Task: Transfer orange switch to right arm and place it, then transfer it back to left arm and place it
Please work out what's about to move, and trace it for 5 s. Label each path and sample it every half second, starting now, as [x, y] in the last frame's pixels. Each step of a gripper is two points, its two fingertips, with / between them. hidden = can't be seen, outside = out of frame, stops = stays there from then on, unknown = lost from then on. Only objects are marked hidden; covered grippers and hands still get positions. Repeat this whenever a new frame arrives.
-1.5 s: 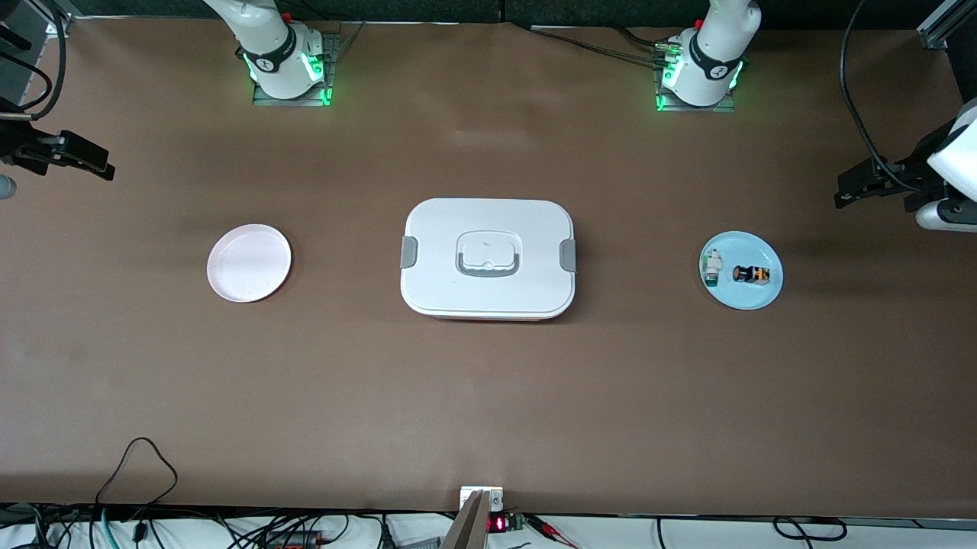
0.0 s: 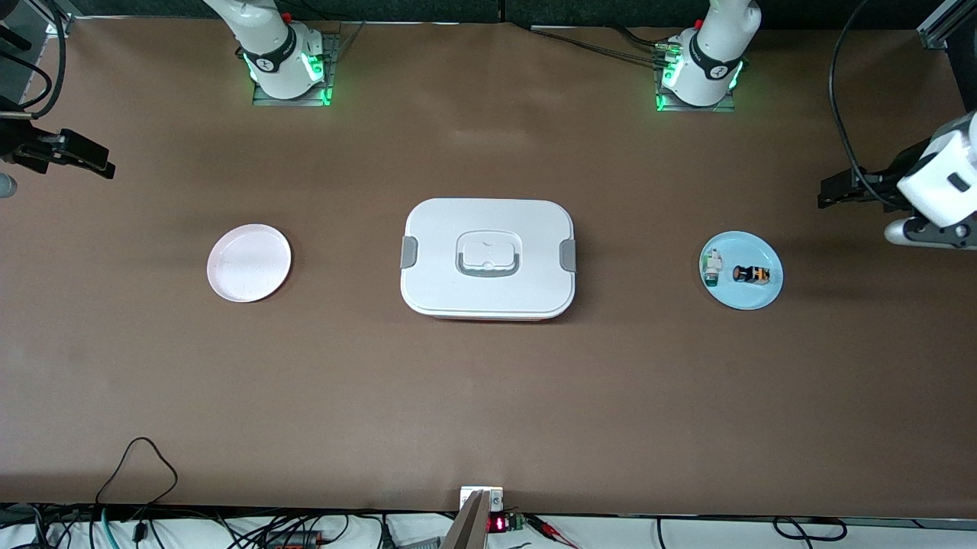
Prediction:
orange and black switch: [751, 274] [751, 274] [751, 274] [751, 274] [751, 274] [751, 274] [751, 274] [753, 273] [758, 260] [722, 207] [666, 146]
robot's left gripper: [821, 203]/[881, 207] [787, 225]/[839, 229] [761, 251]/[805, 252] [746, 267]/[785, 269] [740, 270]/[777, 272] [732, 270]/[769, 272] [734, 269]/[762, 271] [738, 273]/[767, 275] [743, 255]/[776, 256] [707, 196]/[742, 192] [645, 140]/[679, 126]
robot's right gripper: [50, 168]/[110, 173] [50, 168]/[110, 173] [51, 169]/[111, 174] [54, 173]/[114, 178] [54, 173]/[114, 178] [54, 174]/[113, 179] [56, 178]/[116, 183] [69, 186]/[127, 190] [114, 191]/[164, 190] [184, 203]/[214, 197] [238, 223]/[247, 218]

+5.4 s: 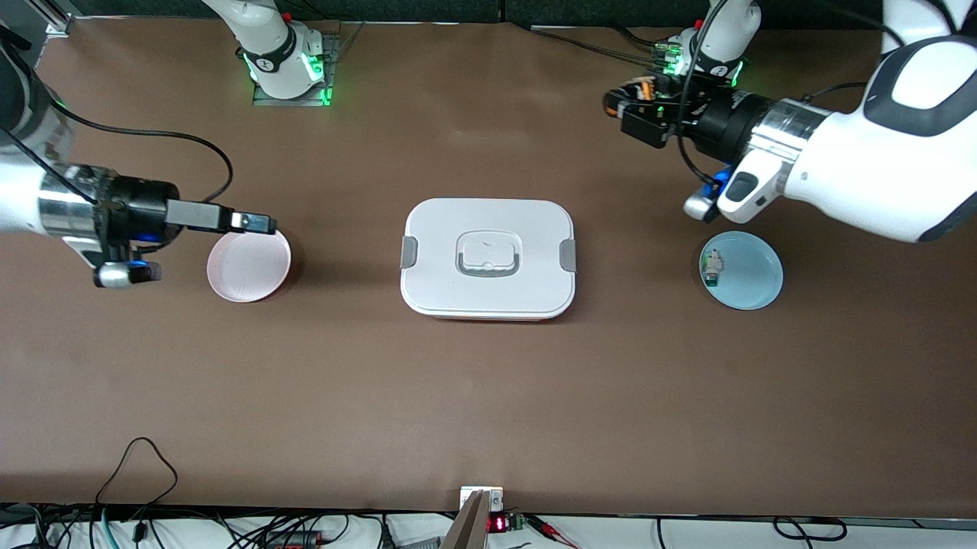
orange and black switch: [627, 101] [555, 131] [482, 161] [427, 165] [423, 166] [424, 166] [427, 170] [430, 173] [437, 183] stops
robot's left gripper: [607, 96]/[640, 78] [534, 133]/[562, 97] [466, 181]/[484, 135] [405, 183]/[420, 137] [407, 186]/[422, 140] [408, 186]/[422, 140] [411, 193]/[425, 146] [415, 196]/[428, 149] [423, 206]/[435, 158] stops
robot's right gripper: [277, 228]/[272, 226] [301, 239]/[291, 235] [330, 233]/[319, 221] [364, 219]/[355, 199] [376, 203]/[359, 179] [404, 184]/[384, 154] [411, 186]/[388, 153] [428, 193]/[406, 162] [446, 194]/[421, 162] [447, 193]/[428, 165] [448, 195]/[429, 166]

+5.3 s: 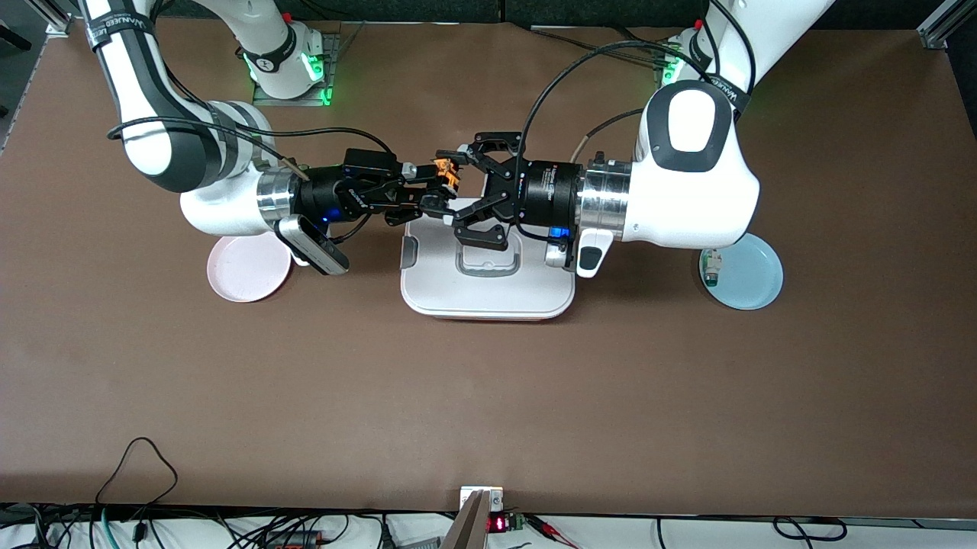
orange and black switch: [440, 186] [440, 186] [440, 186] [440, 186] [440, 187] [436, 191] [414, 206] [371, 226] [313, 238] [254, 249] [217, 266]
robot's left gripper: [425, 208]/[437, 159] [426, 208]/[437, 160] [426, 208]/[437, 160] [426, 208]/[437, 160] [426, 214]/[441, 149] [426, 214]/[441, 149] [427, 215]/[442, 150] [430, 201]/[452, 147] [471, 161]/[516, 145] [615, 157]/[670, 160] [680, 159]/[741, 162]
robot's right gripper: [448, 191]/[438, 172] [447, 190]/[439, 174] [447, 190]/[439, 174] [447, 190]/[439, 174] [446, 192]/[438, 176] [444, 194]/[435, 178] [420, 208]/[414, 192] [376, 229]/[374, 214] [317, 245]/[320, 231] [250, 252]/[257, 238] [201, 275]/[206, 259]

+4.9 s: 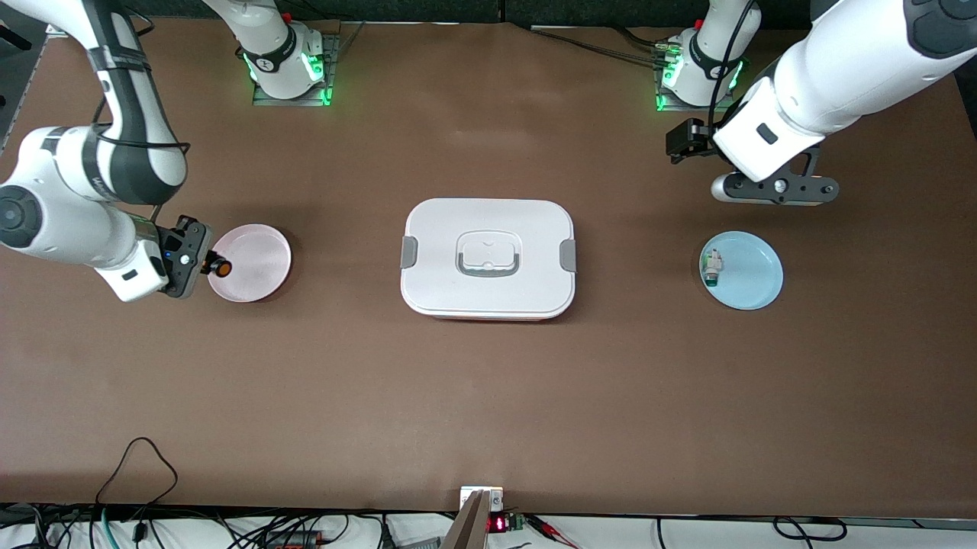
orange and black switch: [215, 264] [223, 273] [242, 271] [248, 263] [252, 255] stops
robot's left gripper: [674, 157]/[735, 160] [697, 164]/[758, 165] [777, 180]/[837, 179] [792, 176]/[858, 175] [784, 179]/[849, 176] [769, 177]/[834, 173] [787, 190]/[850, 184] [802, 201]/[859, 192] [791, 203]/[849, 196] stops
robot's right gripper: [204, 270]/[210, 254] [212, 282]/[215, 266] [233, 279]/[233, 265] [239, 273]/[239, 258] [244, 263]/[243, 249] [238, 270]/[238, 244] [203, 295]/[207, 255] [171, 314]/[195, 272] [126, 307]/[166, 263] [151, 244]/[200, 226] [96, 199]/[156, 196]

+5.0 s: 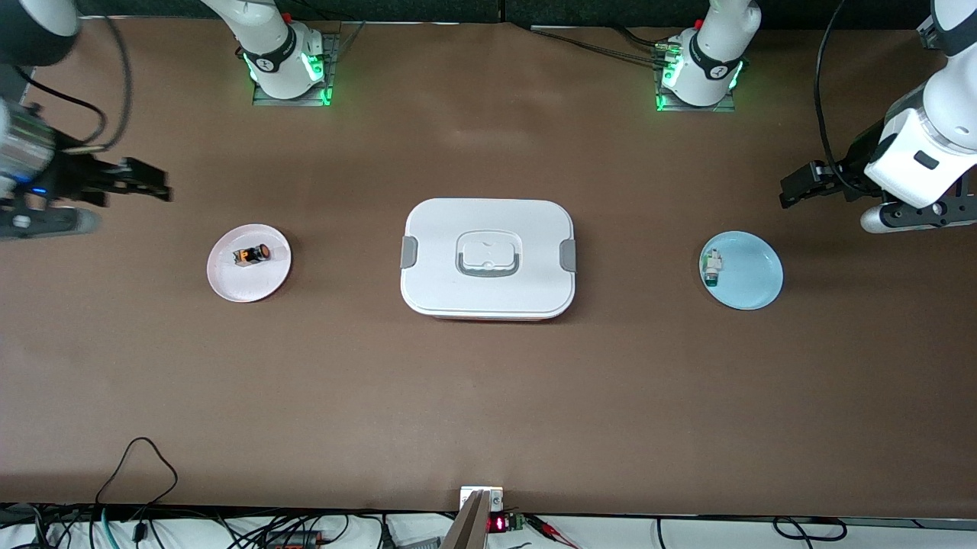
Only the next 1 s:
robot's right gripper: [106, 200]/[164, 196] [6, 202]/[71, 208] [29, 206]/[90, 209]

